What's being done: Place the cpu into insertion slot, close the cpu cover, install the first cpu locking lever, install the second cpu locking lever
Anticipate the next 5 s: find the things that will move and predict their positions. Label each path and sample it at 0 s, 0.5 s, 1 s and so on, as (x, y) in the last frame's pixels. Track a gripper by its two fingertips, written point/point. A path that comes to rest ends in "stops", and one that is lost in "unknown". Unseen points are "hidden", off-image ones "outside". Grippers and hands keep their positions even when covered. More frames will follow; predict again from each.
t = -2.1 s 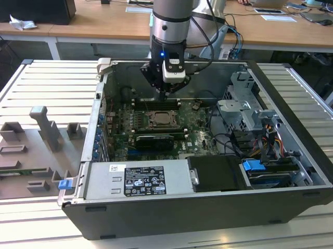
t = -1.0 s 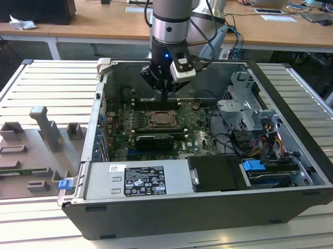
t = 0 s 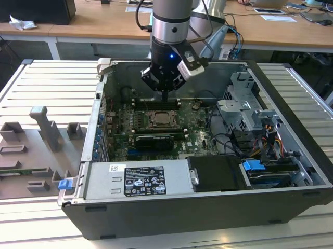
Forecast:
gripper: (164, 103)/(164, 103) (164, 103)/(164, 103) (163, 103)/(163, 103) (162, 103)/(162, 103) (162, 103)/(161, 103) (161, 103)/(161, 103) (160, 103)/(160, 103) (159, 103)/(159, 103) (155, 103)/(155, 103) stops

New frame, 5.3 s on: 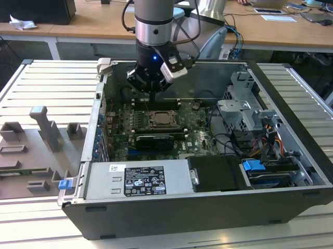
gripper: (152, 104)/(152, 104) (151, 104)/(150, 104) (146, 105)/(146, 105) (141, 106)/(141, 106) (139, 105)/(139, 105) (138, 103)/(138, 103) (138, 101)/(138, 101) (139, 101)/(138, 101) (140, 101)/(140, 101) stops

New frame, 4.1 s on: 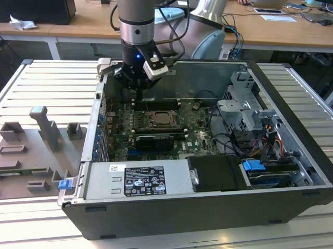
first metal cpu locking lever: (147, 106) (147, 105) (148, 105) (148, 105) (154, 106) (159, 106) stops
gripper: (140, 101)/(140, 101) (141, 101)/(141, 101) (143, 101)/(142, 101) (144, 101)/(144, 101) (146, 101)/(146, 101) (151, 101)/(151, 101) (158, 101)/(158, 101) (159, 99)/(159, 99) (160, 102)/(160, 102) (161, 103)/(161, 103) (161, 105)/(161, 105)

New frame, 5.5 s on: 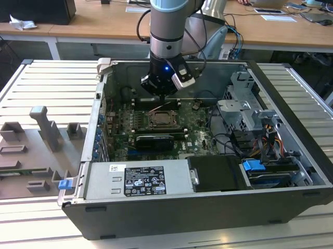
gripper: (162, 105)/(162, 105) (164, 106)/(164, 106) (166, 107)/(166, 107) (167, 108)/(166, 108) (167, 109)/(167, 109) stops

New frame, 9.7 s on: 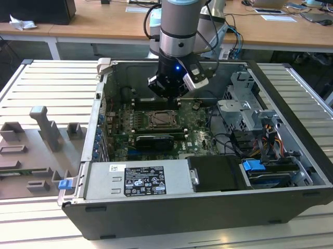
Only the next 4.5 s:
gripper: (170, 109)/(170, 109) (170, 114)/(169, 114) (170, 119)/(170, 119) (167, 121)/(167, 121) (161, 123)/(161, 123) (156, 124)/(156, 124) (155, 127)/(155, 127) (153, 126)/(153, 126) (152, 128)/(152, 128) (151, 130)/(151, 130)

